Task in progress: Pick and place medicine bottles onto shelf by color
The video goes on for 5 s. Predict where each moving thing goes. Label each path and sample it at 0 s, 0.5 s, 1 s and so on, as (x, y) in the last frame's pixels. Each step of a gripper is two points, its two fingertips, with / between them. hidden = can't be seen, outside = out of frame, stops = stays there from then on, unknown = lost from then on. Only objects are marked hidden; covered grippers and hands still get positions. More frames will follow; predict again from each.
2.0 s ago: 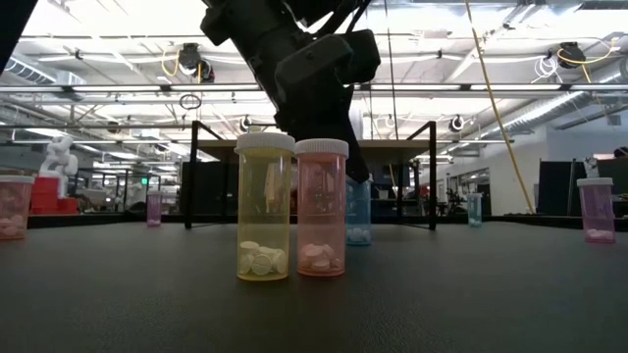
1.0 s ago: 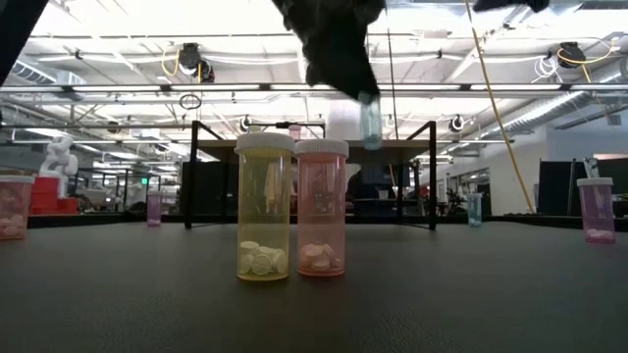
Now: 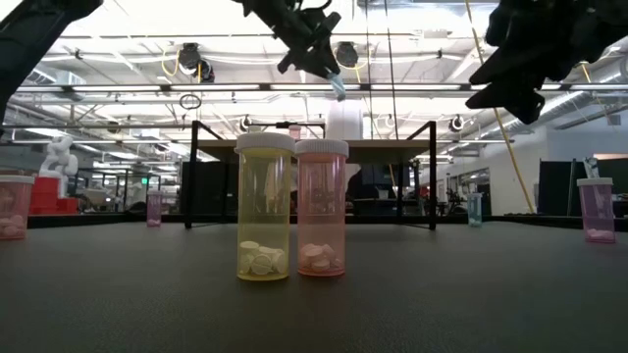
blue pill bottle: (335, 84) (335, 109) (330, 133) (328, 136) (325, 137) (325, 138) (330, 136) stops
left gripper: (339, 73)/(328, 79) (338, 96)/(328, 101) (335, 122)/(323, 124) (333, 125)/(321, 125) (329, 127)/(318, 126) (329, 128)/(318, 127) (334, 124)/(323, 125) (336, 123)/(324, 127) (308, 77)/(299, 83) (281, 31)/(274, 38) (259, 35)/(254, 47)
right gripper: (469, 81)/(465, 104) (452, 94)/(452, 115) (450, 102)/(451, 123) (448, 103)/(451, 124) (447, 103)/(451, 124) (445, 103)/(450, 124) (444, 103)/(449, 124) (444, 103)/(449, 124) (436, 98)/(442, 118) (427, 92)/(434, 112) (431, 76)/(441, 94)

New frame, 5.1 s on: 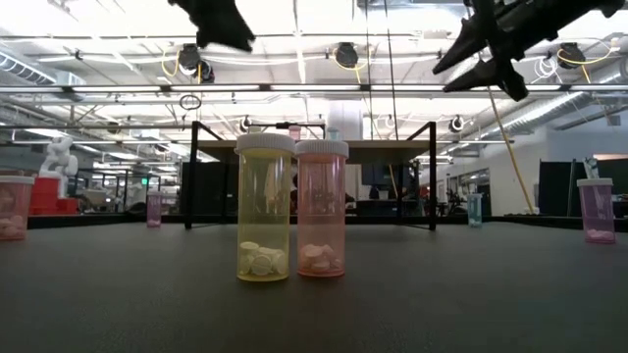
left gripper: (255, 38)/(250, 52) (253, 4)/(244, 18) outside outside outside outside outside outside outside outside outside
right gripper: (433, 72)/(443, 90) (446, 90)/(450, 116) (479, 95)/(484, 125) (434, 66)/(441, 99) (389, 38)/(397, 74) (344, 9)/(354, 49) (377, 4)/(384, 44) (436, 3)/(439, 33) (501, 0)/(498, 21) (548, 20)/(545, 38) (533, 63)/(535, 79)

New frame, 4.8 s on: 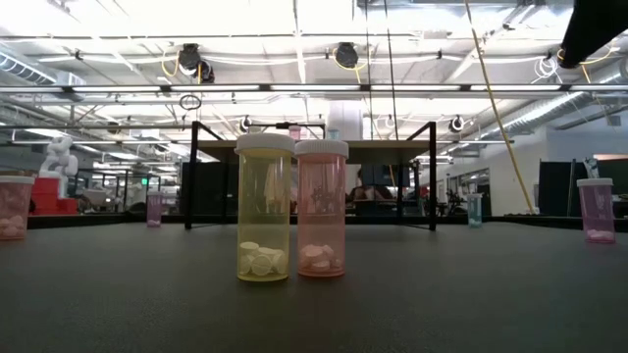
pink pill bottle: (11, 208) (11, 208) (11, 208) (11, 208) (11, 208) (10, 208) (7, 207) (20, 181) (154, 116) (288, 88) (335, 94)
left gripper: outside outside outside (107, 57)/(96, 46) (57, 137)/(37, 131) (24, 185)/(2, 183) (19, 188)/(0, 185) (30, 161)/(13, 157) (163, 96)/(141, 92) (293, 70)/(275, 73) (339, 79)/(324, 85)
right gripper: (562, 51)/(561, 66) (490, 81)/(496, 100) (423, 55)/(430, 81) (391, 35)/(397, 68) (388, 25)/(392, 61) (386, 19)/(390, 55) (386, 16)/(390, 53) (386, 15)/(389, 52) (390, 15)/(391, 52) (394, 39)/(394, 75) (385, 73)/(390, 101)

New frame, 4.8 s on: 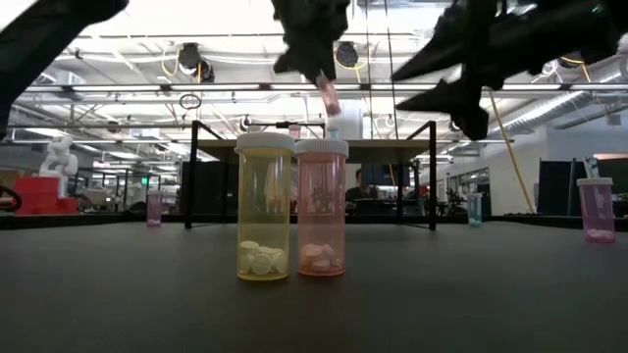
pink pill bottle: (328, 95) (345, 92) (356, 85) (362, 70) (367, 104) (361, 113) (370, 122) (375, 129) (376, 131) stops
left gripper: (333, 80)/(317, 85) (348, 77)/(335, 85) (359, 70)/(347, 78) (367, 50)/(353, 59) (374, 89)/(361, 93) (368, 100)/(355, 103) (376, 108)/(363, 112) (381, 116)/(368, 119) (383, 119)/(369, 122) stops
right gripper: (391, 78)/(395, 107) (376, 65)/(381, 92) (375, 50)/(380, 71) (381, 39)/(388, 51) (378, 66)/(387, 75) (387, 74)/(396, 84) (394, 71)/(404, 82) (400, 72)/(410, 83) stops

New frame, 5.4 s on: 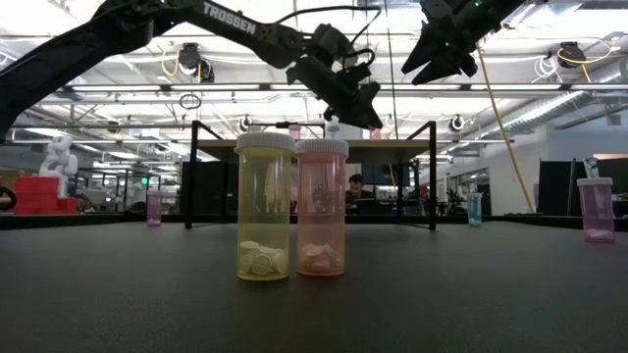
left gripper: (382, 127)/(369, 129) (382, 128)/(368, 130) (382, 129)/(367, 131) (382, 129)/(366, 131) (374, 91)/(360, 96) outside outside outside outside outside outside
right gripper: (401, 72)/(412, 83) (401, 72)/(412, 83) (401, 72)/(412, 83) (401, 72)/(412, 83) (401, 72)/(412, 83) (385, 52)/(394, 69) (390, 48)/(396, 66) (396, 45)/(398, 62) outside outside outside

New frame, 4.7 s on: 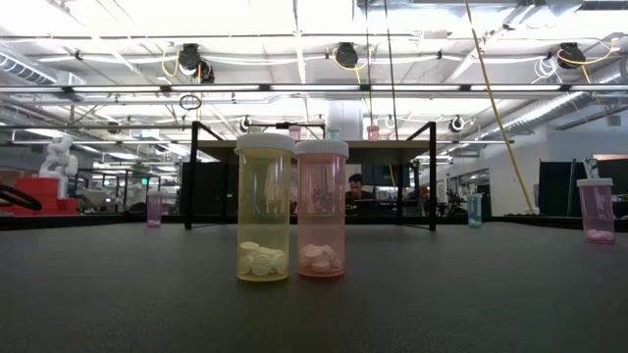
yellow pill bottle: (264, 207) (264, 207) (264, 207) (264, 207) (264, 207) (264, 207) (265, 206) (266, 179) (258, 116) (248, 93) (246, 114)
left gripper: outside outside (235, 96)/(245, 149) (285, 101)/(278, 139) (289, 118)/(277, 144) (283, 138)/(268, 153) (280, 154)/(265, 160) (279, 136)/(263, 142) (267, 87)/(251, 95) (255, 79)/(241, 84) (253, 102)/(239, 105)

